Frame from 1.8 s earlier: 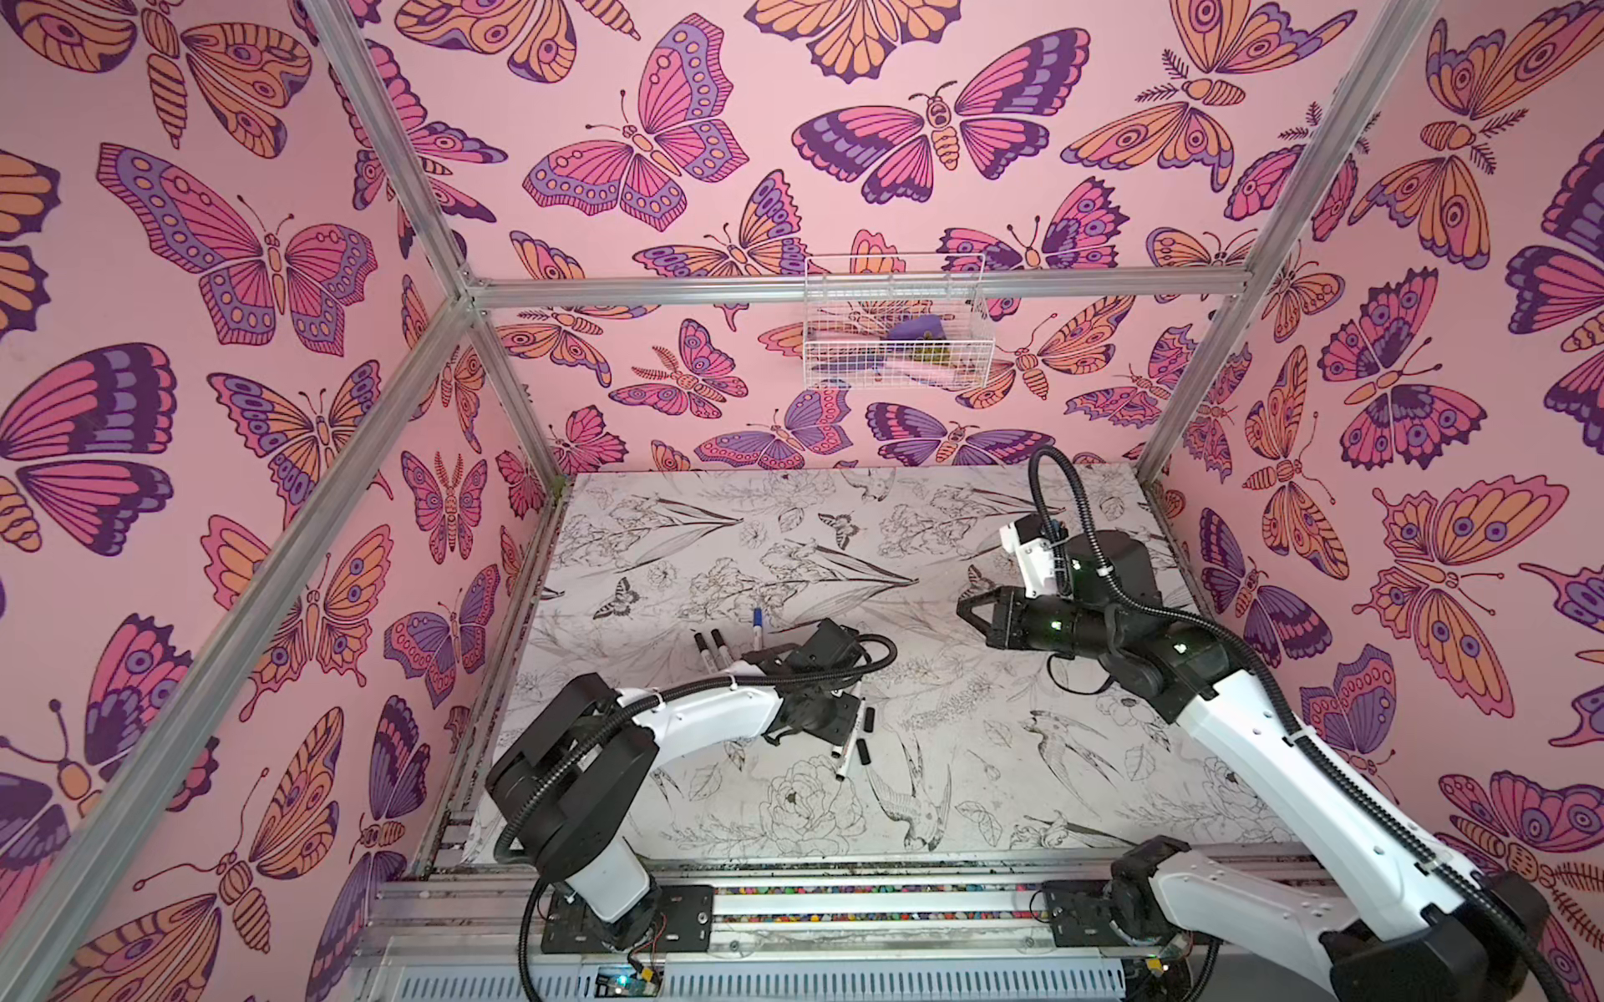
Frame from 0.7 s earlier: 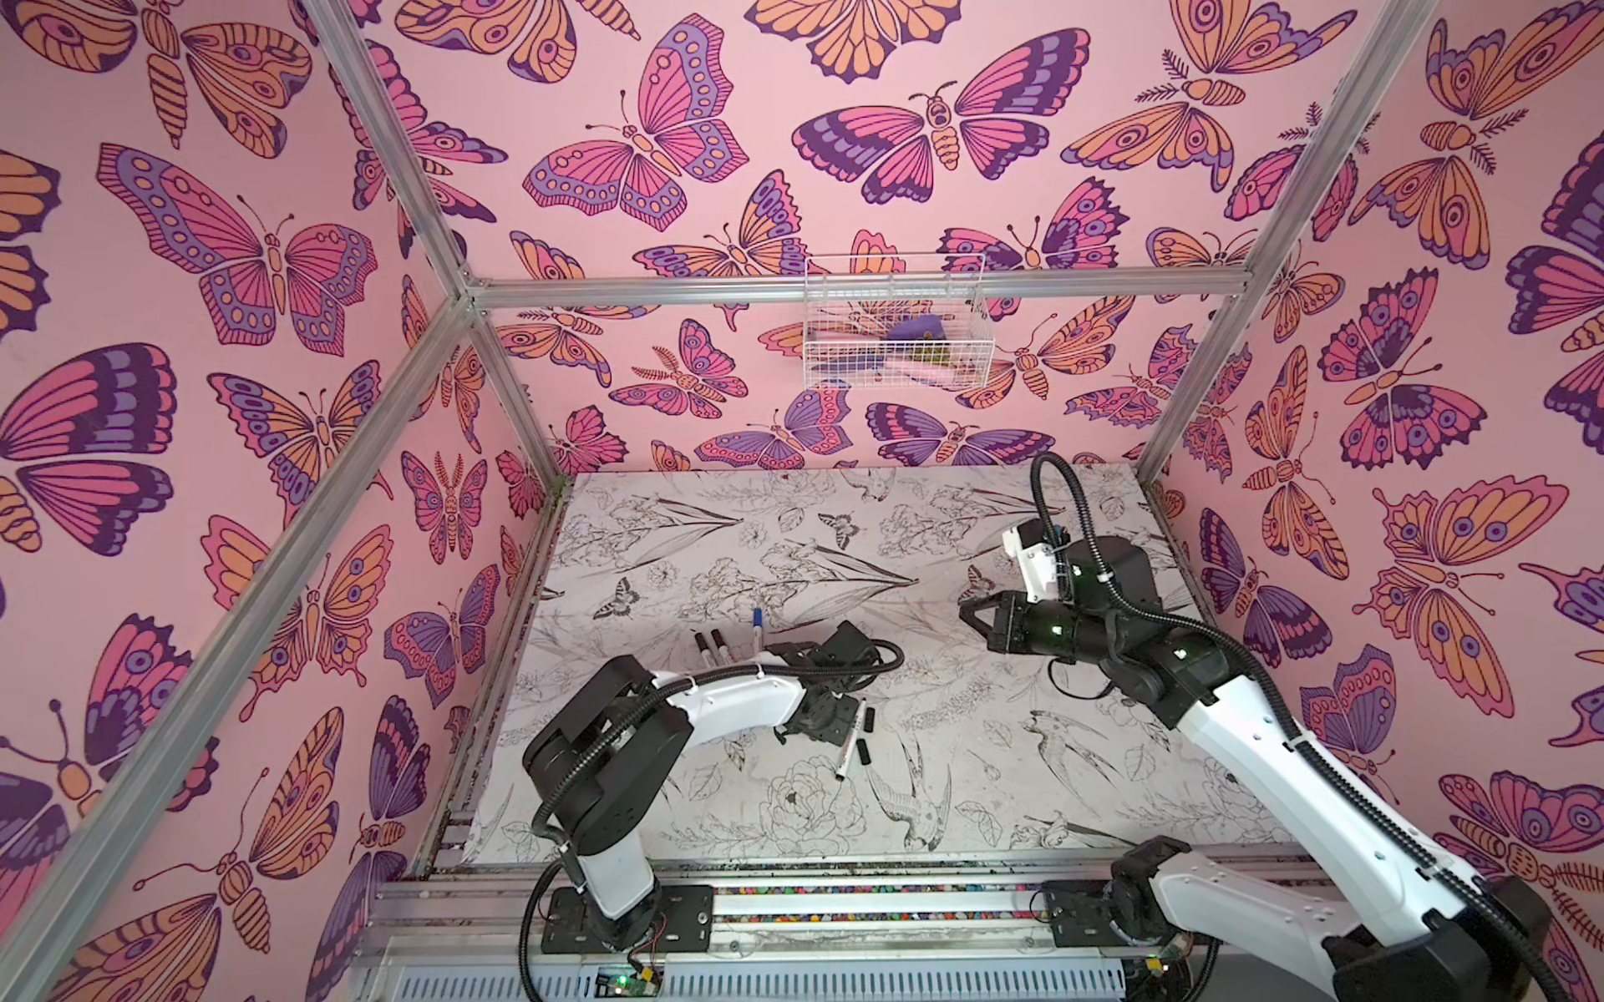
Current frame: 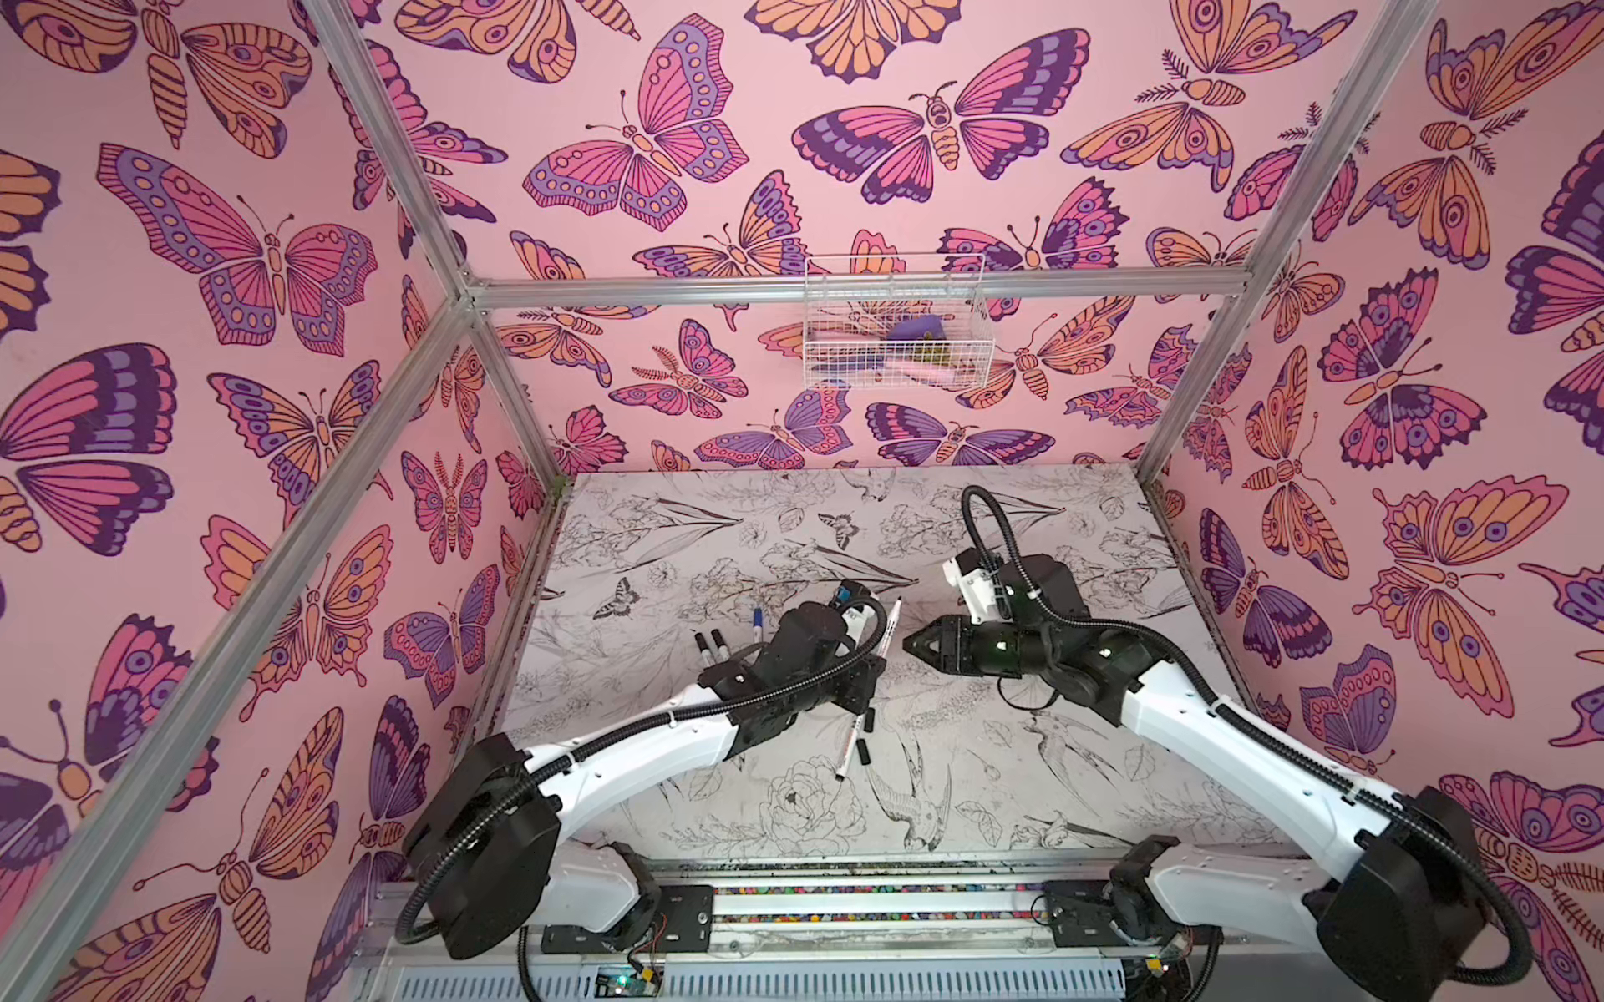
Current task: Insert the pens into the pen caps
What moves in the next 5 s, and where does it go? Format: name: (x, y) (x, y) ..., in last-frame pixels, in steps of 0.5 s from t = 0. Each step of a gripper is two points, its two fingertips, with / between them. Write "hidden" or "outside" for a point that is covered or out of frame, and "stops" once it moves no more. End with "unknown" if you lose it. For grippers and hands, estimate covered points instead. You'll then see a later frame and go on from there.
white marker pen: (885, 641) (880, 661) (887, 663) (895, 655) (901, 646) (898, 648) (851, 647) hidden hidden hidden (797, 641)
black pen cap: (862, 751) (862, 751) (862, 751) (862, 751) (862, 751) (862, 751) (862, 751) (862, 751) hidden hidden (895, 696)
left gripper: (872, 661)/(887, 664) (875, 674)/(892, 676) (882, 674)/(900, 676) (891, 668)/(908, 673) (898, 660)/(916, 665) (896, 653)/(913, 658) (847, 655)/(864, 658) (787, 666)/(805, 669) (779, 669)/(797, 671) (775, 669)/(793, 671) (797, 654)/(815, 656)
right gripper: (902, 639)/(902, 646) (890, 626)/(892, 636) (893, 622)/(894, 633) (901, 619)/(901, 629) (908, 619)/(908, 631) (906, 619)/(906, 631) (893, 637)/(895, 647) (860, 749)/(872, 757) (855, 754)/(867, 759) (852, 752)/(865, 761) (890, 691)/(897, 701)

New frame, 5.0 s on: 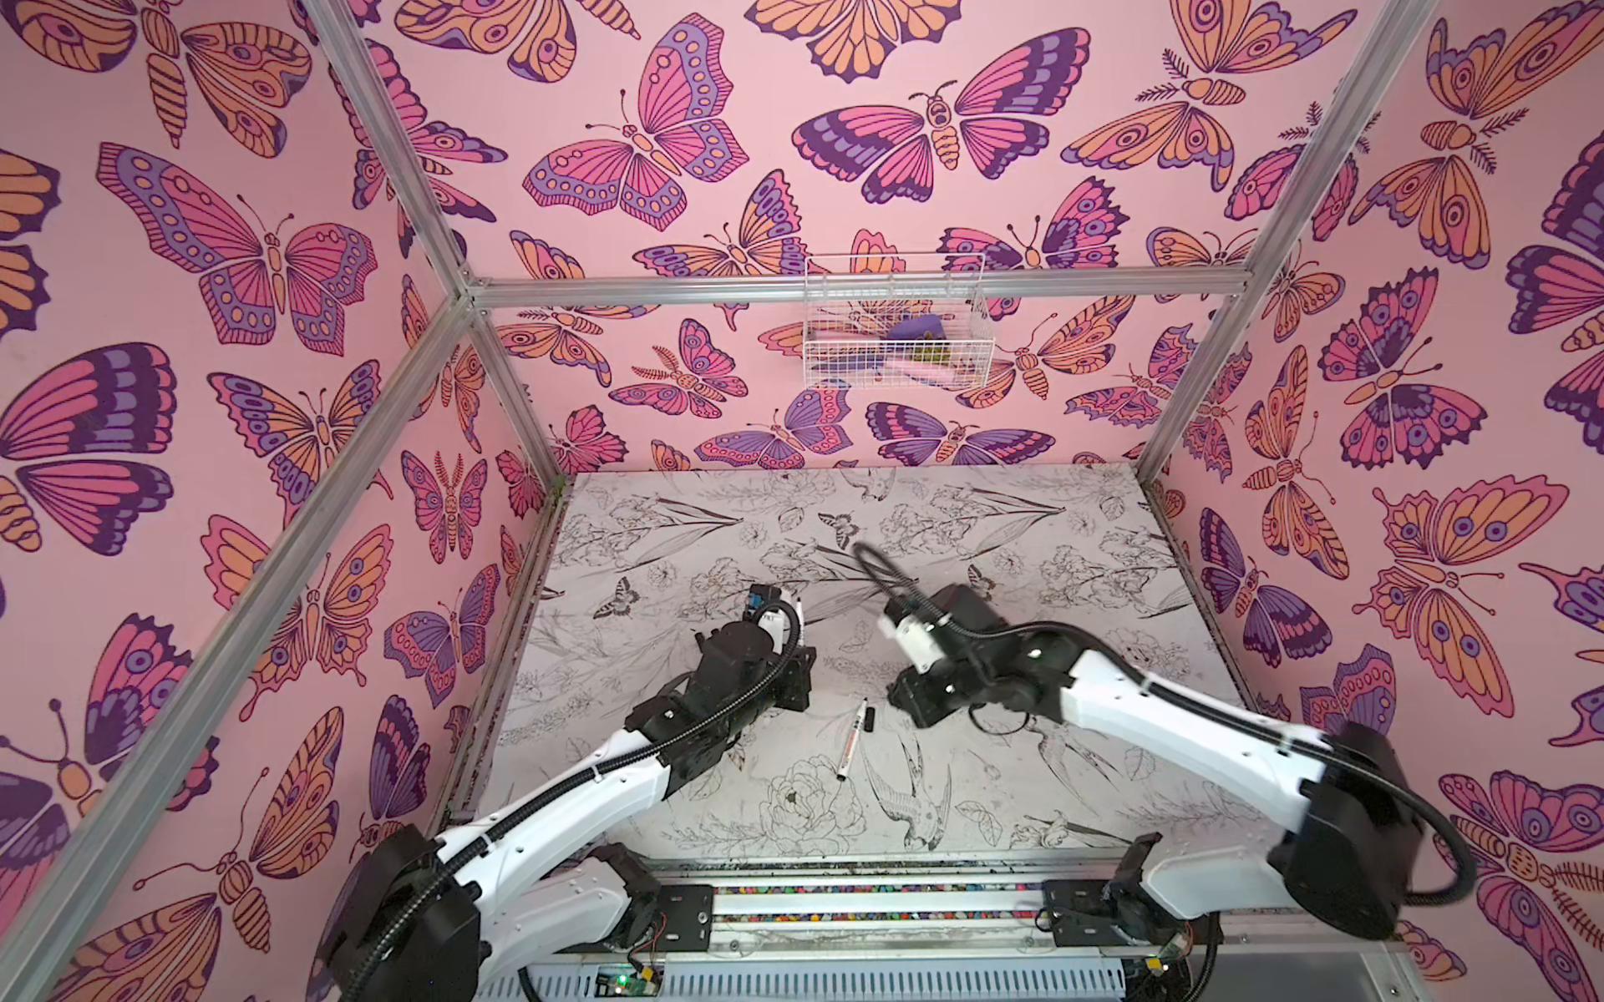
white marker pen: (797, 641) (872, 666) (880, 661) (880, 659) (887, 661) (897, 646) stops
black pen cap: (895, 696) (900, 599) (890, 601) (892, 606) (895, 611) (902, 601) (905, 601) (907, 601) (910, 601) stops
left gripper: (797, 654)/(815, 656) (867, 681)/(887, 684) (872, 674)/(895, 679) (875, 671)/(895, 676) (880, 671)/(905, 674) (892, 659)/(917, 659) (892, 656)/(920, 654) stops
right gripper: (890, 691)/(897, 701) (895, 599)/(895, 609) (885, 601)/(885, 611) (887, 604)/(887, 614) (890, 609)/(890, 619) (897, 596)/(897, 606) (900, 596)/(900, 606) (902, 596)/(902, 606) (905, 596)/(905, 606) stops

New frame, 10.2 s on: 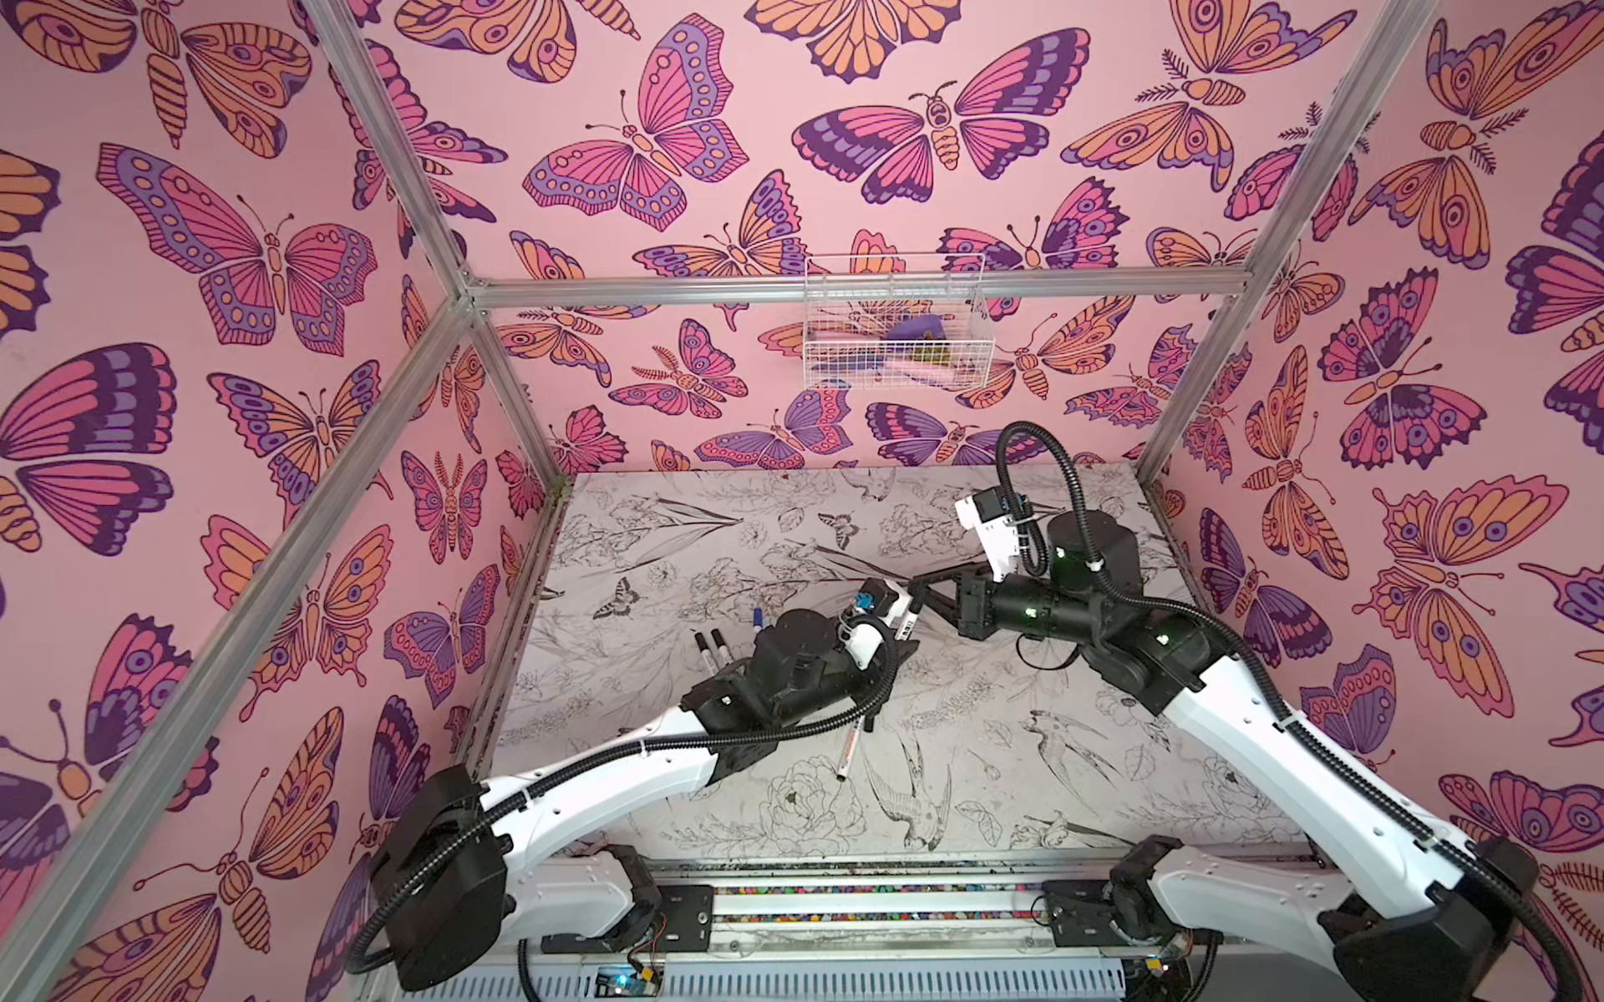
white marker pen: (902, 634) (897, 608) (895, 609) (898, 628) (907, 621) (922, 615) (911, 616) (884, 624) (857, 632) (833, 643) (811, 656)
black pen cap: (917, 591) (917, 561) (916, 565) (923, 594) (928, 586) (930, 572) (916, 569) (889, 580) (862, 591) hidden hidden
left gripper: (895, 646)/(917, 646) (886, 624)/(907, 627) (882, 627)/(901, 633) (880, 651)/(895, 658) (893, 637)/(912, 644) (913, 616)/(939, 621) (905, 610)/(935, 612) (879, 618)/(908, 619) (852, 625)/(880, 626) (828, 639)/(854, 639) (806, 658)/(829, 659)
right gripper: (910, 579)/(910, 589) (909, 544)/(907, 554) (909, 550)/(909, 562) (918, 589)/(918, 604) (922, 579)/(922, 592) (922, 560)/(922, 570) (918, 558)/(918, 568) (916, 575)/(916, 586) (913, 593)/(913, 603) (914, 606)/(914, 616) (918, 615)/(918, 625)

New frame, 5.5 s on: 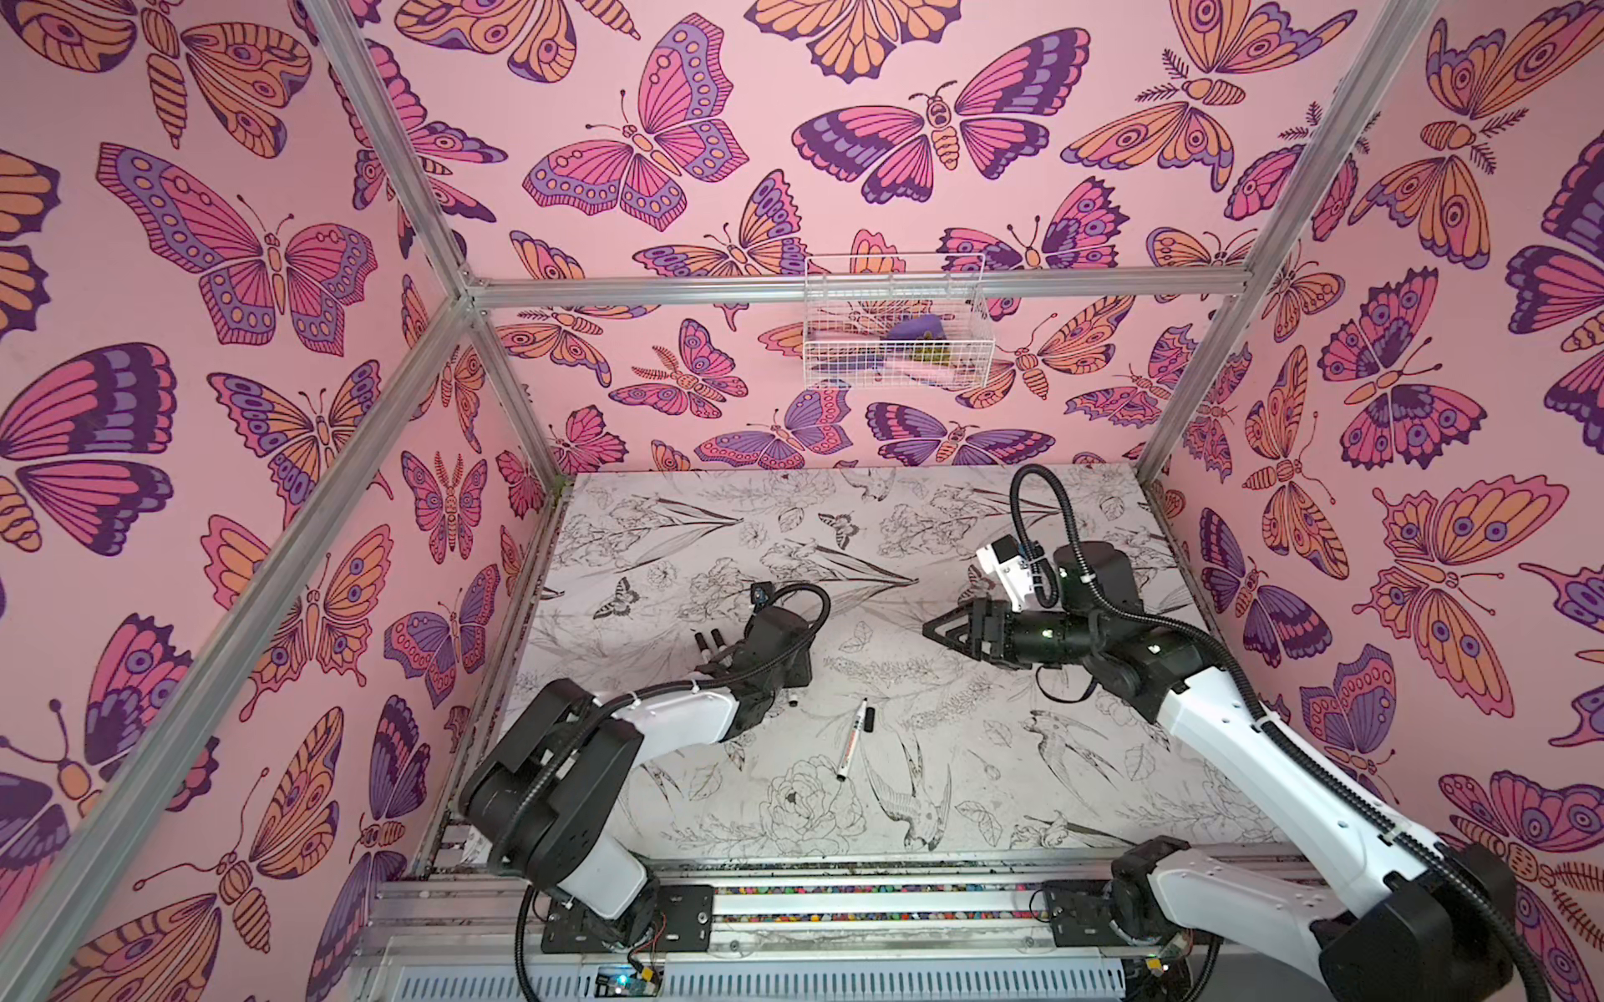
white marker pen: (852, 741) (852, 741) (852, 741) hidden (872, 647) (878, 653) (855, 636) (799, 616) (762, 612) (752, 633) (750, 645)
black pen cap: (870, 719) (870, 719) hidden (878, 740) (881, 765) (887, 792) (896, 822) hidden hidden (910, 862) (910, 862)
left gripper: (785, 676)/(805, 679) (830, 719)/(851, 713) (842, 762)/(863, 760) (848, 724)/(865, 723) (865, 655)/(882, 659) (881, 659)/(901, 664) (854, 646)/(874, 649) (792, 627)/(813, 626) (754, 624)/(777, 620) (745, 646)/(767, 641) (744, 657)/(767, 654)
right gripper: (922, 624)/(922, 634) (924, 627)/(924, 637) (922, 629)/(922, 639) (919, 630)/(919, 640) (903, 631)/(904, 641) (883, 631)/(885, 641) (891, 652)/(893, 662) (900, 737)/(912, 751) (902, 837)/(931, 858) (896, 819)/(919, 839) (911, 839)/(933, 859)

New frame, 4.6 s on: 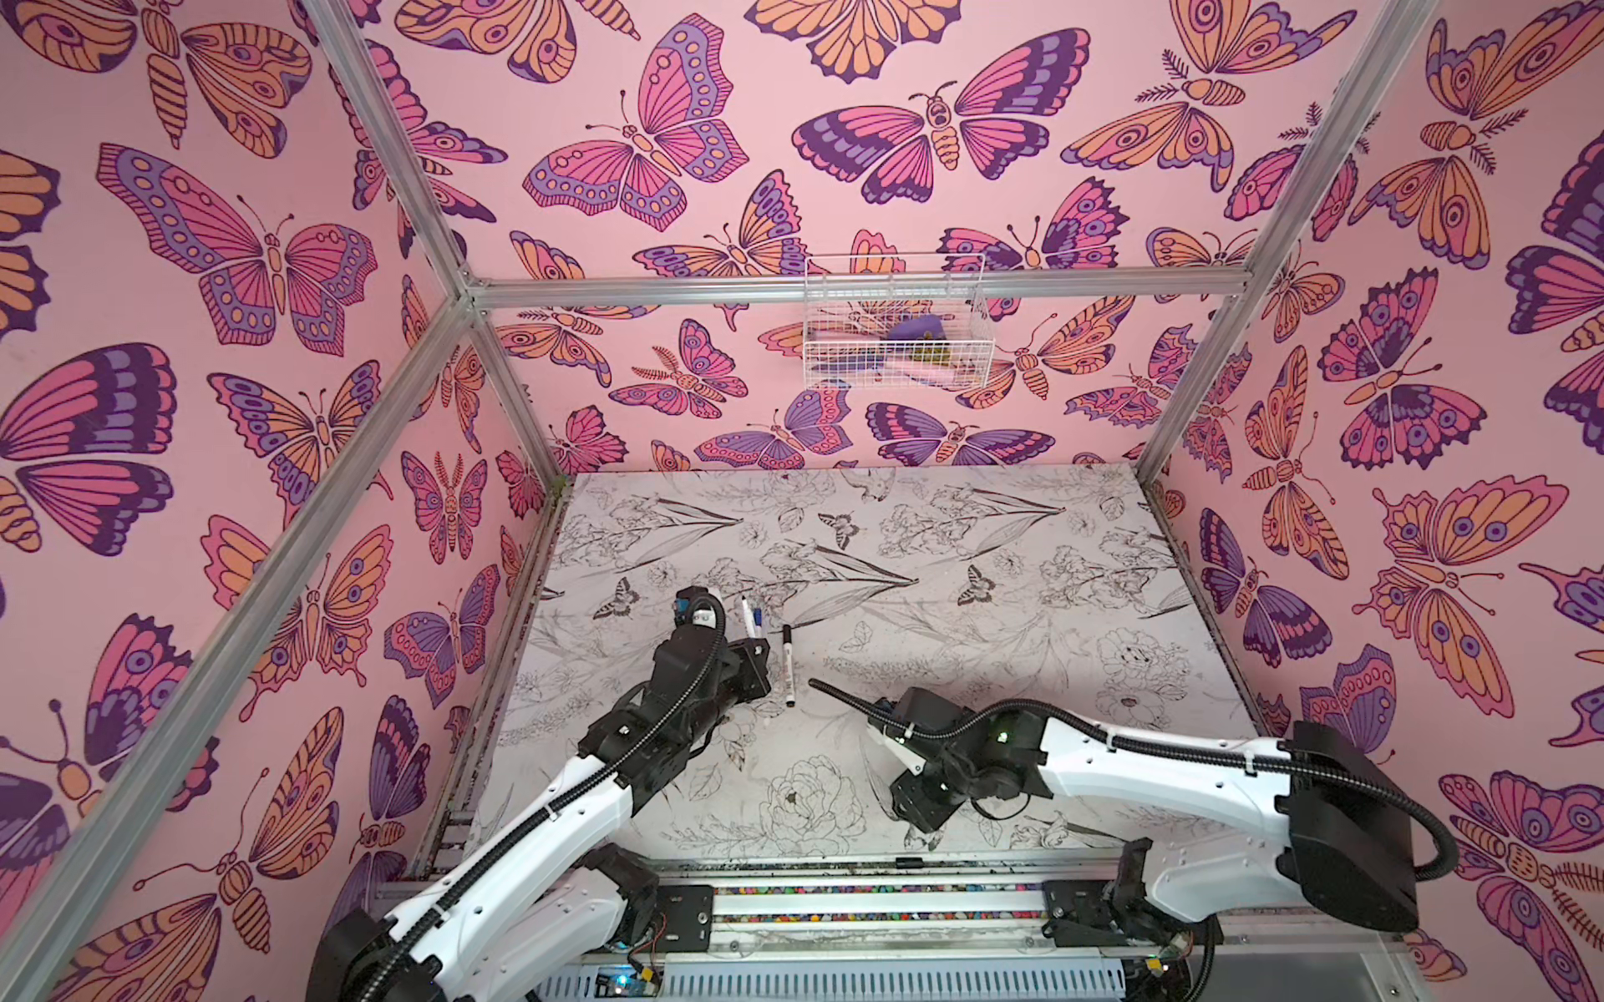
white marker pen: (752, 639) (749, 646) hidden hidden hidden (712, 651) (714, 659) (714, 664) (710, 664) (700, 665) (697, 666)
left gripper: (744, 651)/(767, 646) (744, 659)/(767, 656) (749, 667)/(770, 666) (758, 666)/(778, 666) (743, 664)/(765, 662) (709, 673)/(734, 668) (709, 682)/(732, 677) (709, 686)/(734, 683) (705, 689)/(730, 686) stops
right gripper: (895, 809)/(915, 829) (915, 847)/(937, 867) (903, 816)/(923, 833) (893, 775)/(913, 790) (882, 797)/(901, 810) (873, 872)/(890, 882) (889, 889)/(906, 896) (883, 885)/(900, 890) (885, 873)/(902, 878) (901, 868)/(917, 874) (915, 862)/(930, 869)

